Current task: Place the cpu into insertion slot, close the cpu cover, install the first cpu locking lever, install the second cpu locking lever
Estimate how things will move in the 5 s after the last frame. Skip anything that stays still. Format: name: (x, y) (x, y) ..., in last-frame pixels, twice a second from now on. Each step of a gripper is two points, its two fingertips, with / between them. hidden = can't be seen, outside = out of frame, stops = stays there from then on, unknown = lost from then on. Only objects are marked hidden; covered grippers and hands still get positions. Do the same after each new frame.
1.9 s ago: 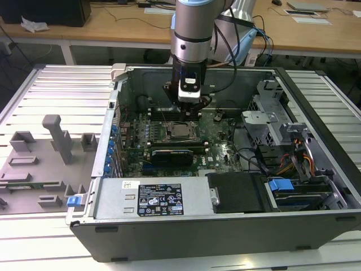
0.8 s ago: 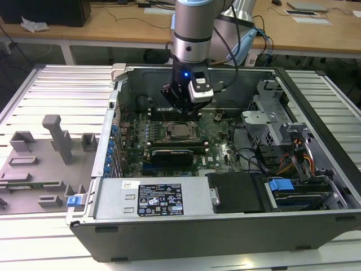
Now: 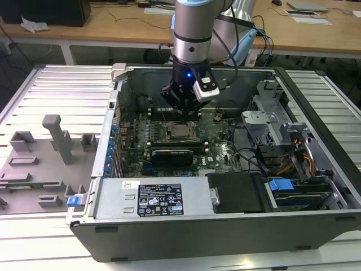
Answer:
first metal CPU locking lever: (192, 129) (192, 129) (192, 129) (191, 129) (189, 130) (187, 131) (184, 132) (183, 134) stops
gripper: (185, 120)/(185, 120) (185, 120)/(185, 120) (185, 120)/(185, 120) (184, 122)/(184, 122) (183, 125)/(182, 125) (181, 126)/(181, 126) (178, 127)/(177, 127) (174, 128)/(174, 128) (172, 129)/(172, 129) stops

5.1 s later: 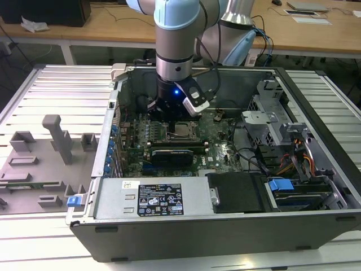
gripper: (172, 130)/(172, 130) (173, 129)/(173, 129) (173, 127)/(173, 127) (174, 127)/(174, 127) (175, 127)/(175, 127) (182, 128)/(182, 128) (183, 125)/(182, 125) (183, 121)/(183, 121) stops

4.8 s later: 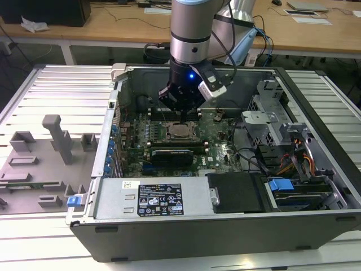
gripper: (183, 120)/(183, 120) (182, 120)/(182, 120) (174, 120)/(173, 120) (160, 119)/(160, 119) (158, 118)/(158, 118) (158, 116)/(158, 116) (158, 112)/(157, 112) stops

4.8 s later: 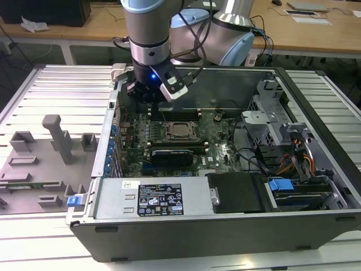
second metal CPU locking lever: (162, 113) (164, 113) (166, 113) (166, 113) (166, 113) (166, 113) (168, 113) (171, 114) (174, 115) stops
gripper: (156, 110)/(156, 110) (166, 112)/(165, 112) (168, 112)/(168, 112) (168, 110)/(168, 110) (166, 112)/(165, 113) (162, 112)/(162, 112) (162, 108)/(162, 108) (164, 107)/(164, 107) (172, 108)/(172, 108) (173, 108)/(173, 108) (178, 109)/(178, 109)

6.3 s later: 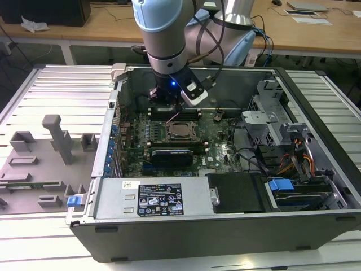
gripper: (179, 109)/(179, 109) (181, 110)/(180, 110) (181, 111)/(181, 111) (182, 113)/(182, 113) (183, 113)/(183, 113) (183, 113)/(183, 113) (184, 114)/(184, 114) stops

